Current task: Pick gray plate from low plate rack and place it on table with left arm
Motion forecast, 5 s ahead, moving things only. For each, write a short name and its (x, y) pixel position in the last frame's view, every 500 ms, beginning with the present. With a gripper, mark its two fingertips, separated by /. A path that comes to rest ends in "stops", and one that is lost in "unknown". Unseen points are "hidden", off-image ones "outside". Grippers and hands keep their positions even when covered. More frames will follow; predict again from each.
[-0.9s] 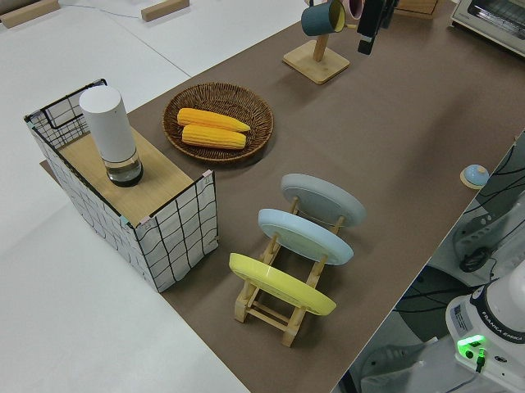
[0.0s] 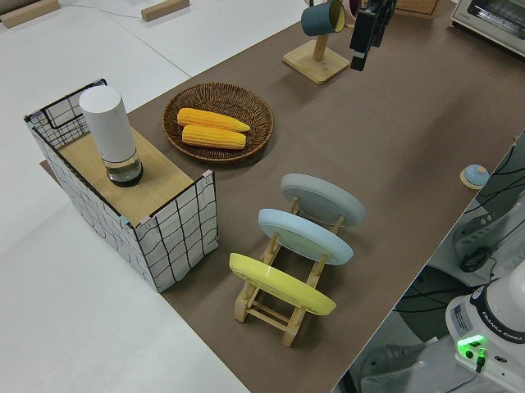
gray plate: (323, 201) (323, 201) (323, 201) (323, 201) (323, 197) (323, 192) (323, 187) (355, 141) (365, 139) (370, 147) (374, 156)
black robot gripper: (357, 69)/(376, 45) (342, 95)/(361, 77) (327, 125)/(347, 112) (314, 179)/(333, 164) (313, 187)/(327, 174) (315, 183)/(324, 174) (317, 179)/(321, 174) (348, 137)/(351, 131) (358, 137)/(360, 132) (363, 149)/(365, 143) (368, 160)/(369, 155)

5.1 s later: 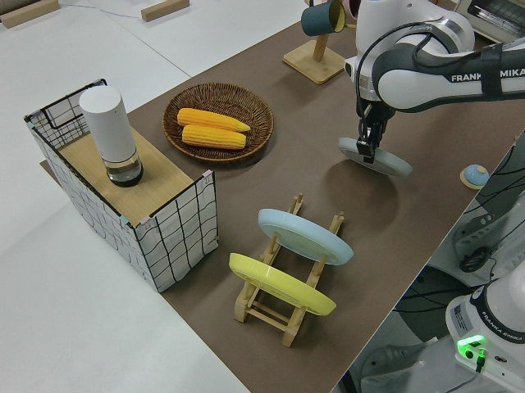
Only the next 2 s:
gray plate: (375, 157) (365, 176) (363, 180) stops
black robot gripper: (368, 161)/(370, 156) (363, 165)/(360, 156) (358, 141)/(355, 132) (352, 110)/(353, 102) (348, 83)/(350, 76)

